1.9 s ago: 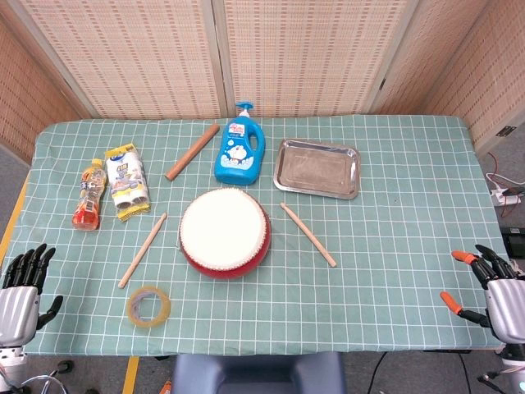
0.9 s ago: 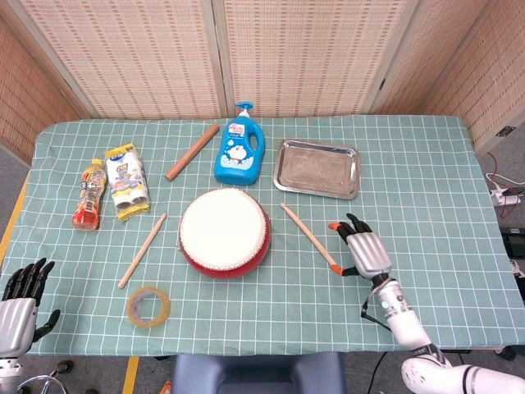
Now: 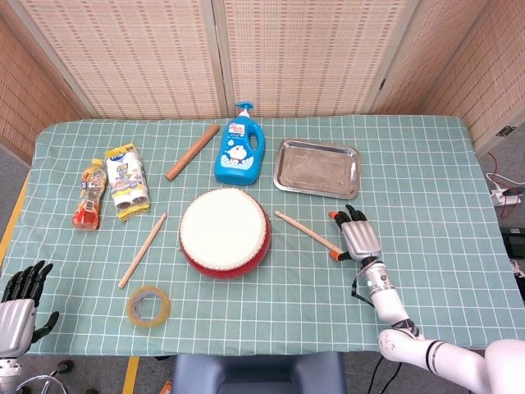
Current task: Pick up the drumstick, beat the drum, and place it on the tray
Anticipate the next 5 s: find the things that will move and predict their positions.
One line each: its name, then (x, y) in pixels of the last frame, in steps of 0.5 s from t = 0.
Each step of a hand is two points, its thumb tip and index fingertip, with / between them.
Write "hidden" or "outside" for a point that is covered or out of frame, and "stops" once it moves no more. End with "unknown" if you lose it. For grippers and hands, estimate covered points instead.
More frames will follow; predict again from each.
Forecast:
light wooden drumstick: (311, 234) (311, 234) (311, 234) (310, 235) (308, 231) (319, 223) (330, 220) (336, 221) (337, 230) (340, 239) (349, 246)
left robot hand: (57, 313)/(52, 264) (59, 312)/(54, 263) (57, 314)/(52, 267) (57, 315)/(52, 267) (52, 317)/(46, 268) (54, 317)/(49, 268) (58, 317)/(55, 269) (60, 318)/(59, 270) (61, 319)/(59, 270) (63, 319)/(62, 270) (65, 319)/(64, 271)
right robot hand: (331, 253)/(330, 213) (312, 236)/(312, 215) (298, 233)/(299, 219) (296, 231)/(297, 222) (295, 227)/(296, 219) (313, 215)/(316, 207) (329, 210)/(327, 202) (335, 212)/(328, 203) (333, 225)/(323, 215) (338, 241)/(326, 232) (342, 253)/(330, 244)

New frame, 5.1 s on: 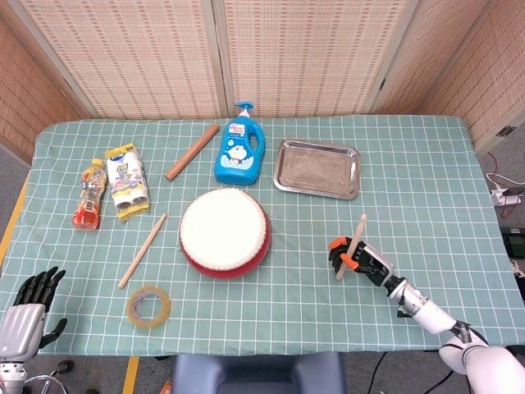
light wooden drumstick: (351, 247) (356, 256) (353, 260) (349, 257) (335, 239) (303, 217) (268, 206) (260, 202) (266, 205) (266, 205) (272, 206)
right robot hand: (342, 255)/(331, 246) (337, 269)/(334, 258) (331, 274)/(347, 273) (329, 261)/(350, 270) (318, 243)/(338, 252) (294, 222)/(309, 226) (260, 210)/(274, 211) (255, 204)/(269, 205) (259, 208)/(274, 208) (260, 207)/(275, 208) (265, 209)/(280, 209)

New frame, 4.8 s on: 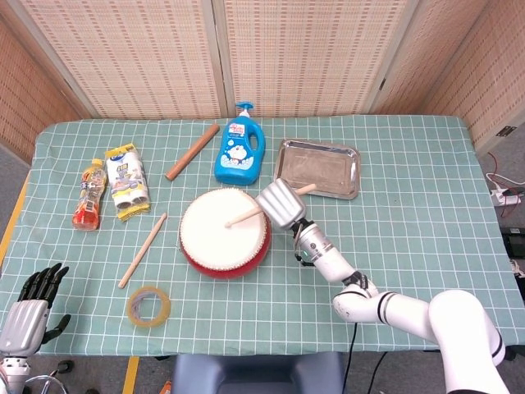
light wooden drumstick: (271, 206) (275, 205) (268, 201) (276, 205) (275, 205) (288, 196) (312, 181) (323, 179) (328, 182) (313, 176) (304, 158)
right robot hand: (263, 209)/(278, 209) (267, 209)/(282, 209) (265, 205)/(280, 205) (268, 209)/(283, 209) (269, 209)/(284, 209) (282, 200)/(297, 200) (308, 185)/(321, 186) (316, 180)/(328, 181) (316, 174)/(323, 172) (313, 192)/(314, 147) (319, 177)/(319, 142)

